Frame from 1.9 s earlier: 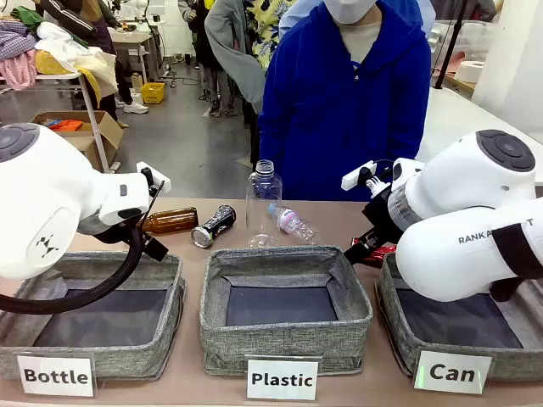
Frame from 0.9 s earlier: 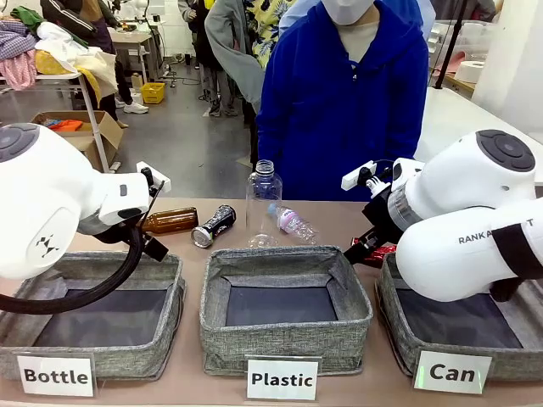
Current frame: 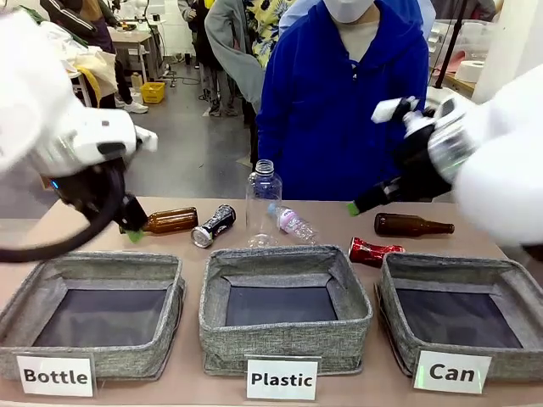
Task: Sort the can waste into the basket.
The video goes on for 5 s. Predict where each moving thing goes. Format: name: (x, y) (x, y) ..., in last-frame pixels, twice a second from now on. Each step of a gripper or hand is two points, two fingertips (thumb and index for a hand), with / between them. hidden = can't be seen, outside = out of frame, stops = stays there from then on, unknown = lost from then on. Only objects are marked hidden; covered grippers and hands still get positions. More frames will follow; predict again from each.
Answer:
small plastic bottle with pink label: (293, 223) (293, 223) (293, 223) (293, 223) (293, 223) (293, 223) (293, 223) (293, 223) (292, 223) (313, 220) (318, 248)
hand on the left: outside outside outside outside outside outside outside (295, 186)/(294, 192) (302, 214)/(289, 215) (314, 215)/(302, 222) (334, 237)/(307, 242)
robot's left gripper: (138, 240)/(100, 222) (132, 182)/(79, 175) (113, 186)/(59, 175) (113, 190)/(60, 180) (63, 161)/(38, 172) (15, 180)/(37, 220) (10, 172)/(35, 218) (11, 173)/(35, 218) (59, 174)/(57, 194) (178, 193)/(159, 183) (168, 171)/(154, 173)
robot's right gripper: (383, 197)/(351, 209) (471, 195)/(454, 179) (455, 191)/(436, 177) (461, 190)/(442, 177) (527, 205)/(532, 168) (513, 237)/(511, 190) (516, 238)/(512, 192) stops

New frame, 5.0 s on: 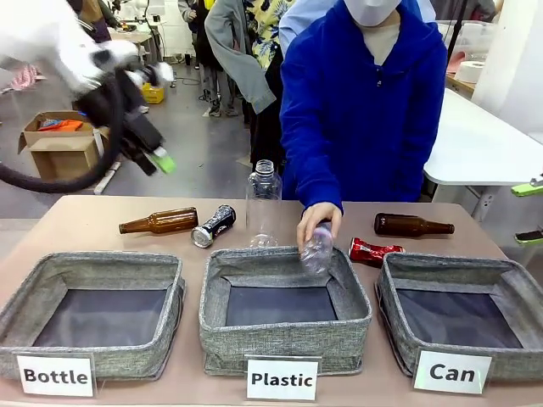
small plastic bottle with pink label: (318, 248) (281, 309) (283, 299) (281, 301) stops
black can: (214, 226) (214, 226) (214, 226) (214, 226) (214, 226) (214, 226) (214, 226) (214, 227) (214, 227) (214, 226) (193, 196)
dark brown glass bottle: (412, 226) (412, 226) (412, 226) (412, 226) (412, 226) (412, 226) (412, 226) (411, 225) (408, 224) (397, 219) (337, 190)
hand on the left: (334, 237)/(307, 242) (332, 243)/(293, 251) (314, 175)/(304, 180) outside outside outside outside outside outside outside (291, 185)/(293, 193)
hand on the right: outside outside outside outside outside outside (344, 184)/(339, 198) (361, 191)/(359, 207) (388, 202)/(391, 220) (400, 206)/(406, 227) (349, 181)/(344, 196)
robot's left gripper: (168, 171)/(154, 173) (71, 170)/(79, 187) (138, 158)/(130, 168) (216, 192)/(191, 186) (231, 215)/(205, 206) (234, 215)/(208, 205) (241, 221)/(215, 211) (240, 224)/(213, 213) (234, 229)/(215, 221) (231, 228)/(217, 222) (208, 191)/(197, 187)

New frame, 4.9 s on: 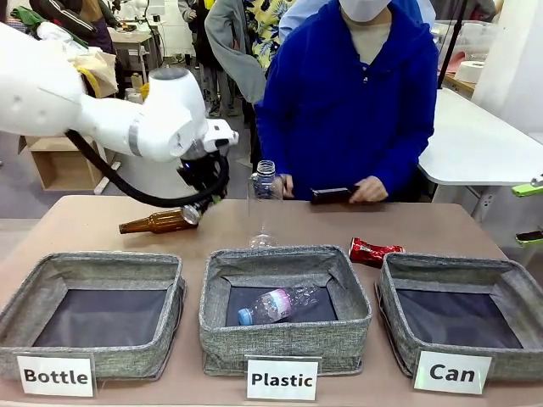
black can: (204, 202) (148, 170) (57, 190) hidden hidden hidden (106, 188) (168, 206) (239, 219) (443, 236) (506, 247)
dark brown glass bottle: (344, 195) (311, 171) (203, 195) (146, 255) (111, 312) (109, 311) (106, 306) stops
hand on the left: (290, 191)/(292, 197) (294, 161)/(298, 180) (219, 172)/(217, 200) (173, 221)/(157, 240) (158, 240)/(134, 247) (240, 165)/(232, 171) (290, 177)/(288, 183) (283, 176)/(279, 183) (258, 176)/(251, 182) (200, 209)/(178, 205) (178, 211)/(149, 212)
hand on the right: (356, 185)/(350, 202) (325, 165)/(321, 173) (324, 178)/(321, 186) (329, 182)/(328, 190) (332, 185)/(332, 193) (327, 190)/(328, 199) outside outside outside outside outside
robot's left gripper: (217, 201)/(205, 196) (162, 172)/(152, 166) (77, 198)/(76, 191) outside outside outside (116, 184)/(116, 174) (199, 218)/(197, 206) (240, 223)/(238, 211) (490, 254)/(481, 232) outside/(541, 240)
robot's right gripper: (518, 239)/(514, 193) (518, 239)/(514, 193) (518, 239)/(514, 193) (518, 239)/(514, 193) (518, 239)/(514, 193) (518, 239)/(514, 193) (518, 239)/(514, 193) (518, 239)/(514, 193) outside/(533, 217) outside outside

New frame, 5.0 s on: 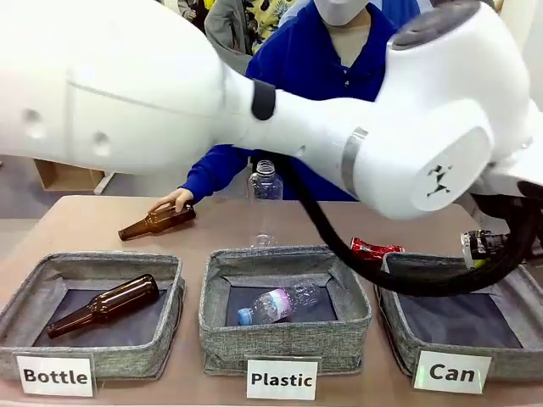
black can: (506, 247) (504, 246) (476, 279) (448, 312) (442, 319) stops
dark brown glass bottle: (105, 305) (105, 305) (113, 312) (121, 319) (124, 321) stops
brown glass bottle: (159, 222) (112, 212) (103, 258) (94, 304) (95, 312) (100, 312) stops
hand on the left: (178, 211)/(149, 212) (143, 193)/(109, 199) (134, 231)/(103, 239) (125, 270)/(97, 279) outside outside outside outside outside outside outside
robot's left gripper: outside/(541, 240) outside/(530, 231) (527, 247)/(509, 207) (526, 249)/(504, 201) (420, 263)/(407, 221) (388, 257)/(370, 218) (252, 250)/(233, 233) (70, 210)/(84, 234) (58, 204)/(76, 231) stops
robot's right gripper: outside outside outside outside outside outside/(536, 199) (463, 248)/(442, 206) (411, 243)/(396, 191) (417, 234)/(408, 184) (412, 235)/(402, 184) (412, 237)/(401, 188)

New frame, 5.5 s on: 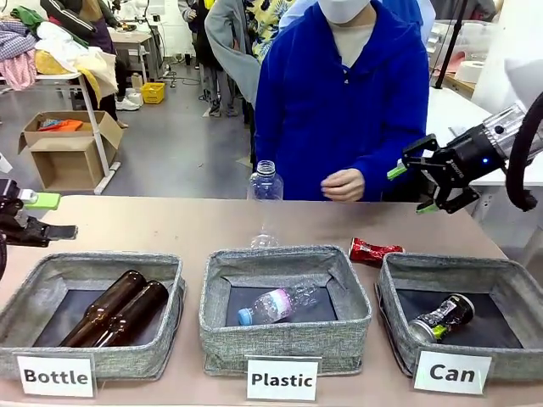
small plastic bottle with pink label: (278, 304) (278, 304) (278, 304) (278, 305) (280, 316) (282, 324) stops
large clear plastic bottle: (265, 206) (269, 193) (276, 193) (291, 255) (290, 286) (287, 298) stops
hand on the right: (327, 177)/(322, 184) (302, 171)/(292, 176) (287, 178)/(276, 191) (294, 235)/(294, 265) (304, 203)/(303, 220) (335, 200)/(342, 203) outside outside outside outside outside
robot's right gripper: (419, 212)/(392, 179) (522, 280)/(500, 240) (502, 276)/(483, 237) (441, 229)/(416, 206) (534, 273)/(530, 243) (476, 239)/(464, 210) (388, 196)/(356, 183) (388, 205)/(355, 197) (368, 199)/(357, 214) (358, 208)/(369, 231) (364, 221)/(367, 243)

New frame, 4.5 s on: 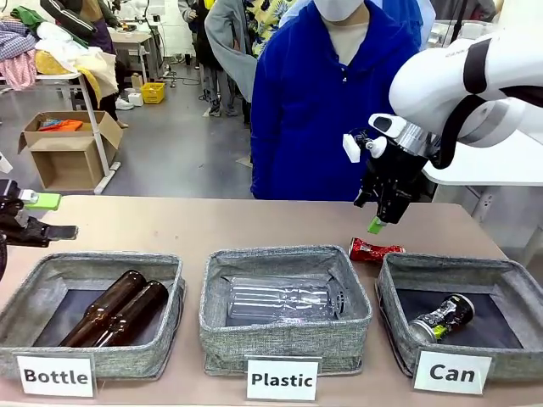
red can: (376, 254) (376, 254) (376, 254) (376, 254) (376, 254) (375, 251) (378, 240) (399, 211) (434, 242) (428, 272) (422, 302)
robot's right gripper: (358, 208)/(369, 231) (364, 221)/(367, 243) (365, 236)/(361, 255) (370, 245)/(368, 265) (372, 254)/(372, 263) (371, 256)/(371, 261) (372, 244)/(372, 254) (392, 200)/(391, 212) (433, 254)/(442, 269) (460, 277)/(475, 298) (453, 260)/(470, 285)

